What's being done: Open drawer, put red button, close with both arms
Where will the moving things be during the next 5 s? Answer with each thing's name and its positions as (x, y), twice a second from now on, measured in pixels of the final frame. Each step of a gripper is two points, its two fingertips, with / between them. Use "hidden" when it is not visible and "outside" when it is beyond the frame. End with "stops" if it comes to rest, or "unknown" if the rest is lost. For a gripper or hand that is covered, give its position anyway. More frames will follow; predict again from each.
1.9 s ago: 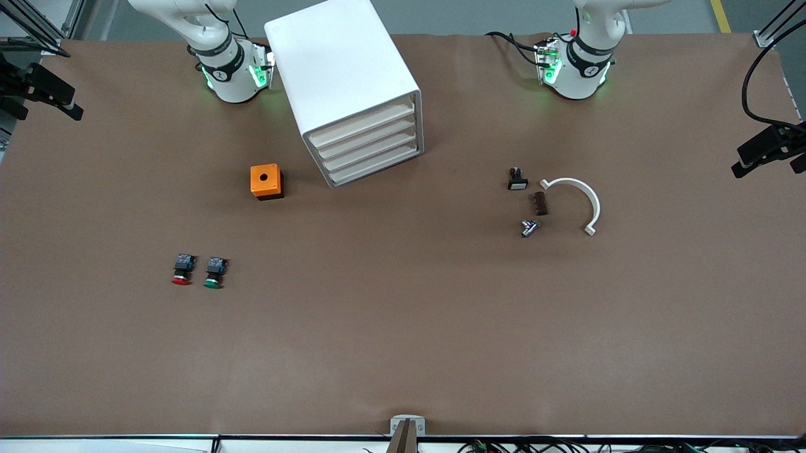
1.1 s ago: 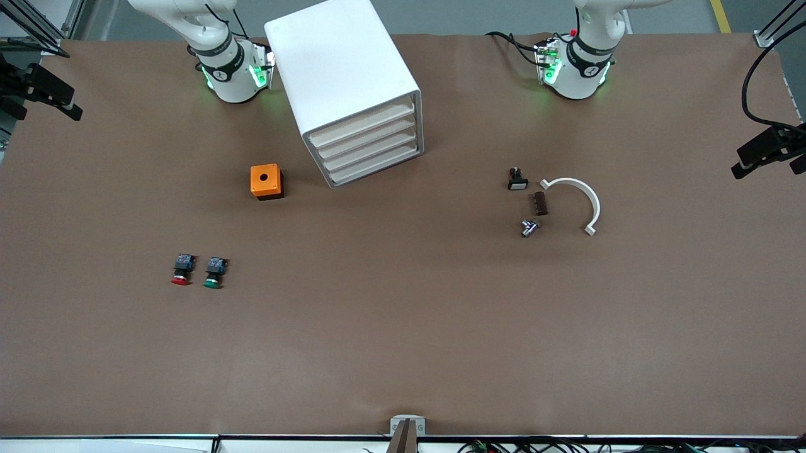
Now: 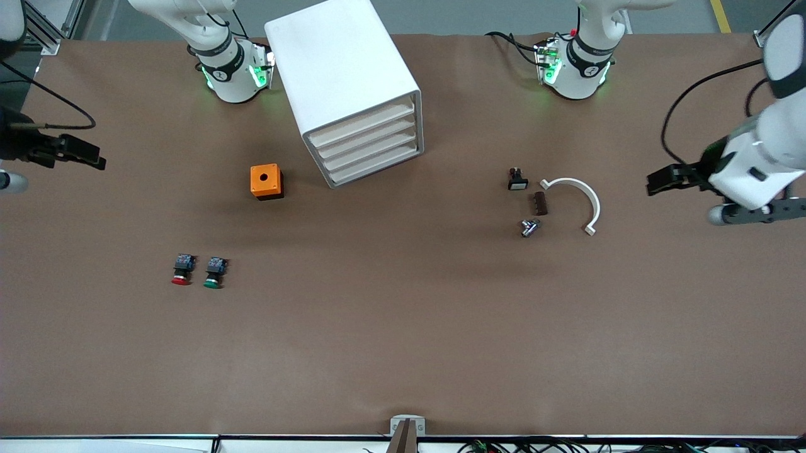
robot's left gripper: (651, 191)/(699, 186) (555, 198)/(597, 183) (474, 197)/(507, 172) (441, 202)/(459, 168) (424, 199)/(429, 165) (414, 180)/(416, 152) (406, 154)/(407, 135) (397, 140)/(398, 127) (395, 134)/(395, 122) (387, 122)/(388, 113) (387, 119)/(387, 116)
robot's right gripper: (56, 163)/(103, 165) (69, 209)/(113, 213) (85, 236)/(125, 241) (111, 254)/(148, 258) (125, 266)/(160, 269) (143, 271)/(176, 275) (153, 269)/(185, 273) (160, 263)/(190, 270) (166, 263)/(194, 269) (172, 264)/(192, 268) (177, 263)/(190, 266)

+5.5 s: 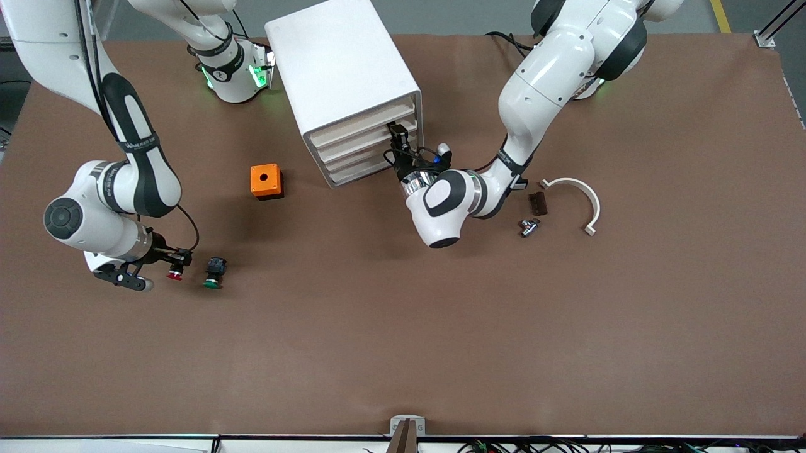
red push button: (178, 264) (212, 241) (247, 218) (281, 195) (323, 171) (357, 159) (379, 160) (394, 159) stops
white cabinet drawer: (349, 109) (356, 123) (364, 136) (371, 150) stops
robot's left gripper: (389, 123)/(389, 121) (399, 140)/(399, 138) (415, 166)/(415, 163) (416, 175)/(418, 162) (414, 198)/(426, 170) (418, 210)/(441, 182) (434, 222)/(464, 200) (440, 236)/(475, 218) (446, 249)/(481, 231) stops
robot's right gripper: (174, 257)/(187, 261) (189, 239)/(202, 245) (237, 209)/(249, 217) (284, 182)/(296, 192) (327, 159)/(338, 170) (361, 150)/(370, 161) (382, 151)/(390, 163) (397, 150)/(405, 162) (395, 147)/(407, 165) (393, 141)/(412, 167) (379, 152)/(403, 177)

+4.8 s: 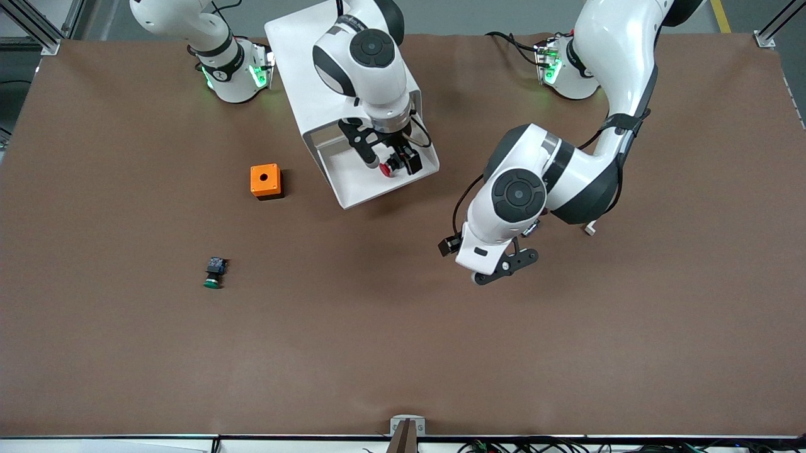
white cabinet drawer: (371, 150) (371, 150) (371, 150) (371, 150) (371, 150) (363, 135) (355, 120) (349, 109) stops
robot's left gripper: (451, 248)/(487, 233) (434, 246)/(468, 229) (410, 226)/(443, 209) (389, 213)/(422, 198) (377, 201)/(409, 188) (366, 185)/(397, 170) (355, 167)/(384, 150) (354, 159)/(382, 142) (354, 163)/(382, 145) (362, 181)/(390, 161) (402, 190)/(438, 175)
robot's right gripper: (391, 145)/(411, 171) (353, 165)/(381, 190) (272, 190)/(307, 209) (188, 201)/(227, 214) (125, 197)/(165, 205) (86, 192)/(128, 197) (64, 185)/(107, 192) (56, 186)/(100, 192) (41, 186)/(87, 192) (40, 173)/(86, 179) (12, 148)/(60, 156)

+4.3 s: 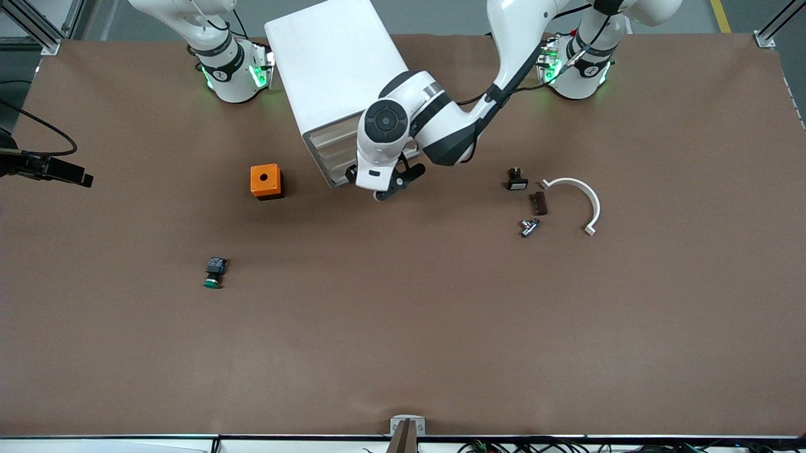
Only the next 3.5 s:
robot's left gripper: (359, 175)/(387, 156) (380, 192)/(413, 175) (465, 191)/(507, 180) (562, 183)/(608, 177) (658, 161)/(705, 159) (694, 165)/(742, 160) (732, 161)/(785, 154) (731, 170)/(784, 164)
robot's right gripper: (44, 175)/(90, 182) (15, 156)/(62, 164) (21, 145)/(70, 151) (32, 132)/(81, 136) (38, 122)/(87, 125) (38, 119)/(86, 122) (31, 119)/(81, 122) (25, 121)/(77, 123)

